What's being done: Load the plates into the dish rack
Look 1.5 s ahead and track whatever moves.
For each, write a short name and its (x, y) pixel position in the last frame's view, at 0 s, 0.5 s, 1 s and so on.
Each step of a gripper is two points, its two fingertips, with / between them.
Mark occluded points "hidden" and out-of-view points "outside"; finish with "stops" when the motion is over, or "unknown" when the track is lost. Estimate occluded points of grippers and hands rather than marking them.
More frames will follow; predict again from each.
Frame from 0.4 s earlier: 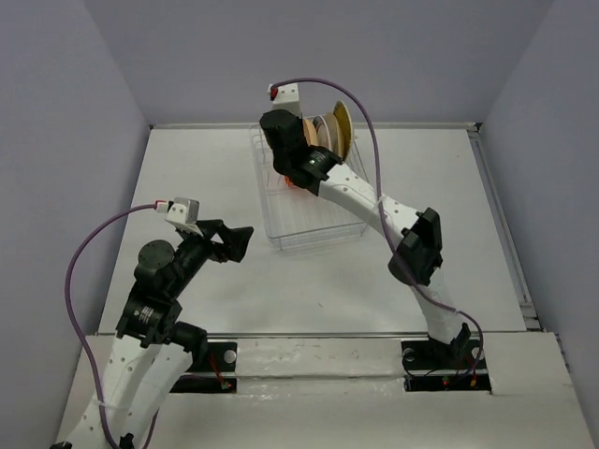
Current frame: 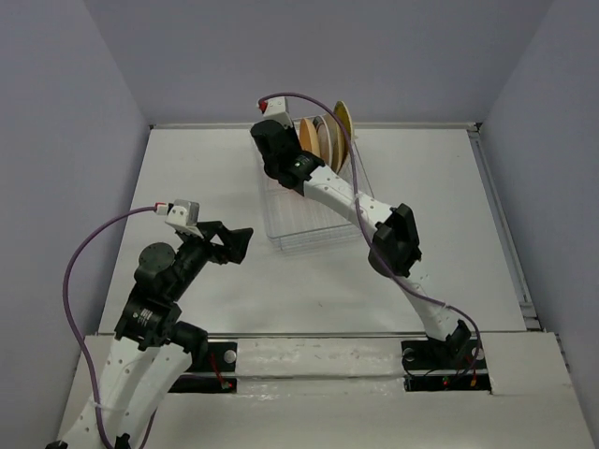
robot's left gripper: (222, 221)/(251, 228) (218, 221)/(248, 226) (212, 221)/(242, 223) (209, 215)/(239, 218)
robot's right gripper: (296, 136)/(296, 136) (280, 148)/(298, 144) (295, 148)/(325, 142) (376, 211)/(408, 209)

